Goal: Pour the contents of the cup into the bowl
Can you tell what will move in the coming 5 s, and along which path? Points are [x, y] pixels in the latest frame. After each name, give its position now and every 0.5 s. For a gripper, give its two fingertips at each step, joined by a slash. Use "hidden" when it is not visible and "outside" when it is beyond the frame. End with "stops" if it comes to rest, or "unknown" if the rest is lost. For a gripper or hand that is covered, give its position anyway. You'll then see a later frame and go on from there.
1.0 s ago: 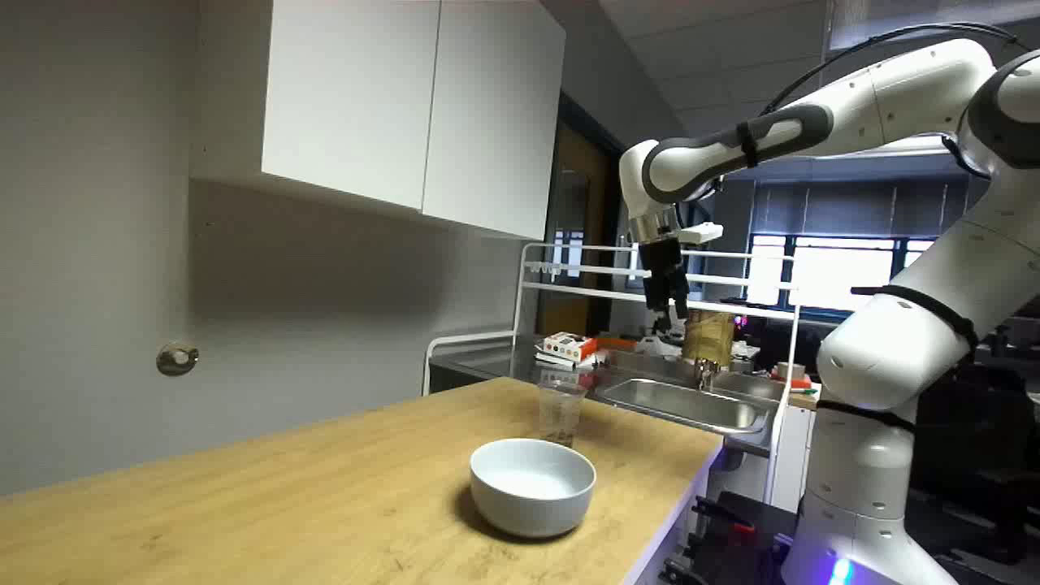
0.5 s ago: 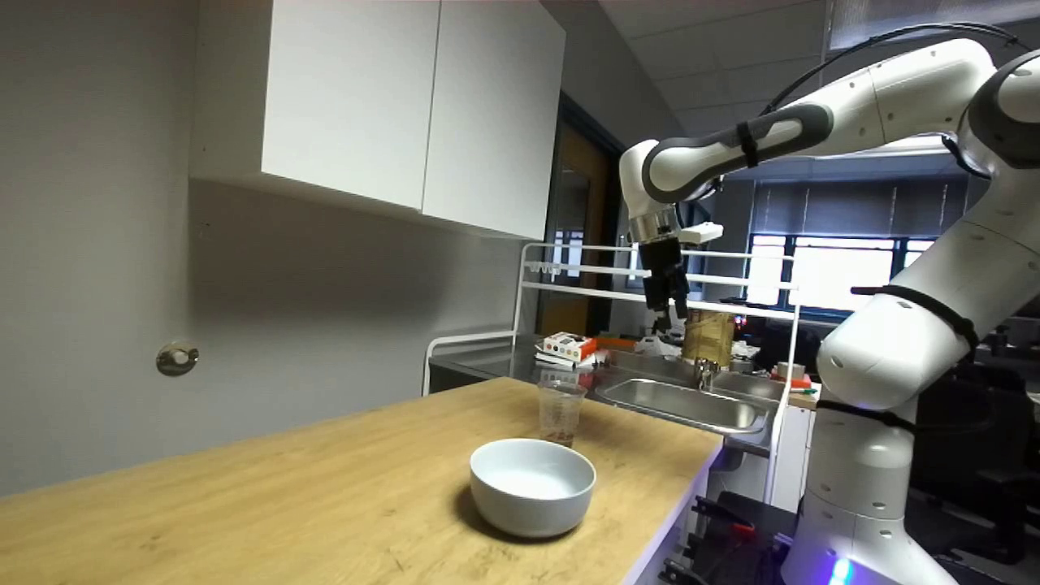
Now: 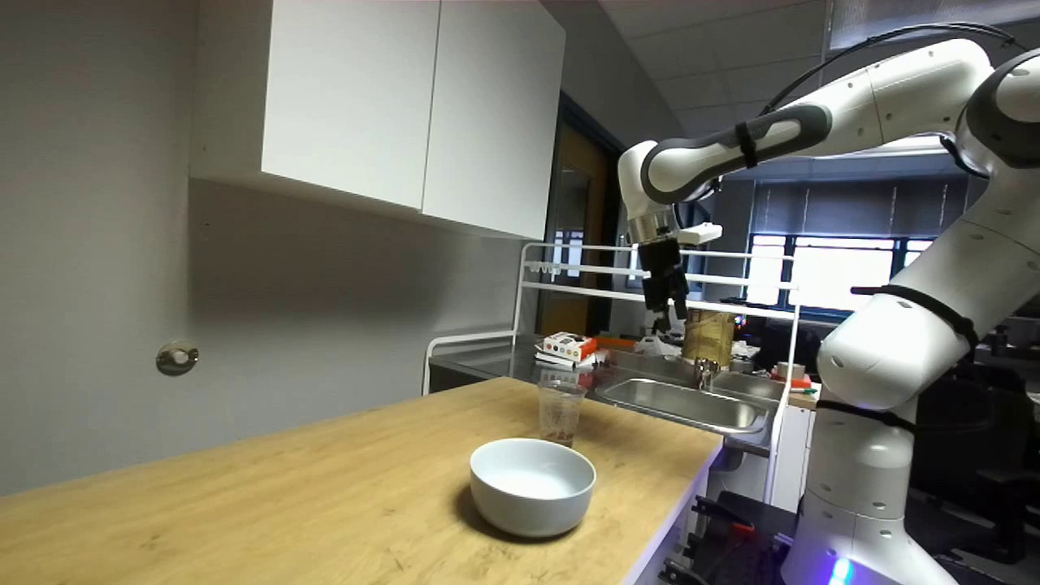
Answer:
clear plastic cup: [561, 408] [561, 408] [561, 408] [561, 408] [561, 408] [561, 408] [561, 408] [560, 397] [559, 373] [563, 359] [571, 354]
small brown pieces: [559, 439] [559, 439] [559, 439] [559, 439] [559, 439] [560, 439] [561, 439] [563, 427] [565, 400] [572, 383] [580, 367]
gripper: [681, 317]/[665, 328] [659, 331]/[639, 341] [635, 354]/[610, 357] [612, 356]/[584, 357] [595, 366]/[566, 372] [594, 384]/[567, 393] [586, 393]/[576, 396] [576, 375]/[575, 376] [572, 348]/[570, 349] [574, 332]/[572, 333] [583, 323]/[582, 325]

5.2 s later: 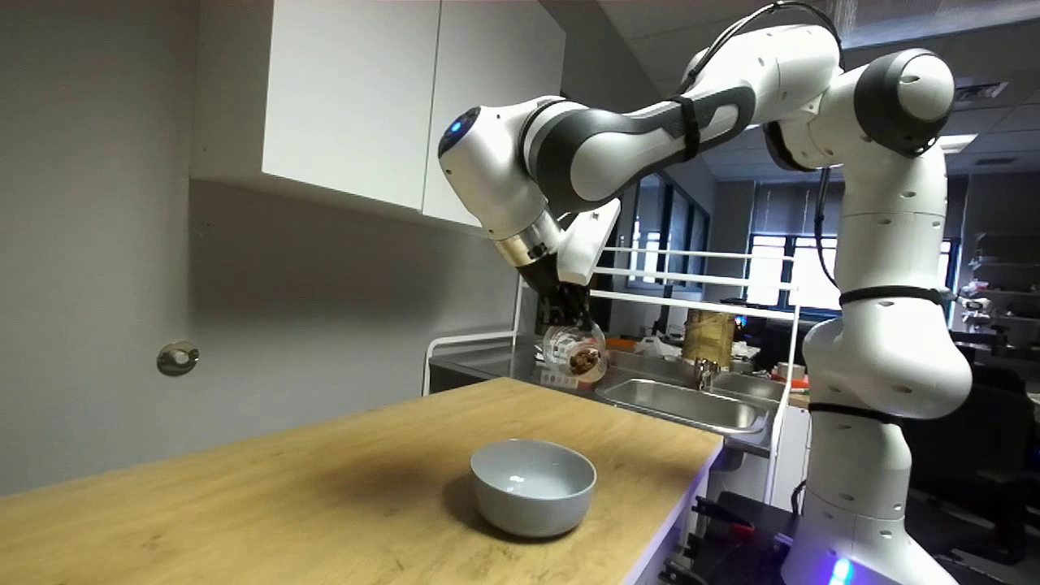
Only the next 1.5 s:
clear plastic cup: [575, 353] [564, 365] [560, 368] hidden
small brown pieces: [583, 361] [575, 370] hidden [530, 486]
gripper: [585, 323]/[584, 325] [575, 335]/[575, 338] [564, 343]/[564, 346] [560, 322]/[559, 325]

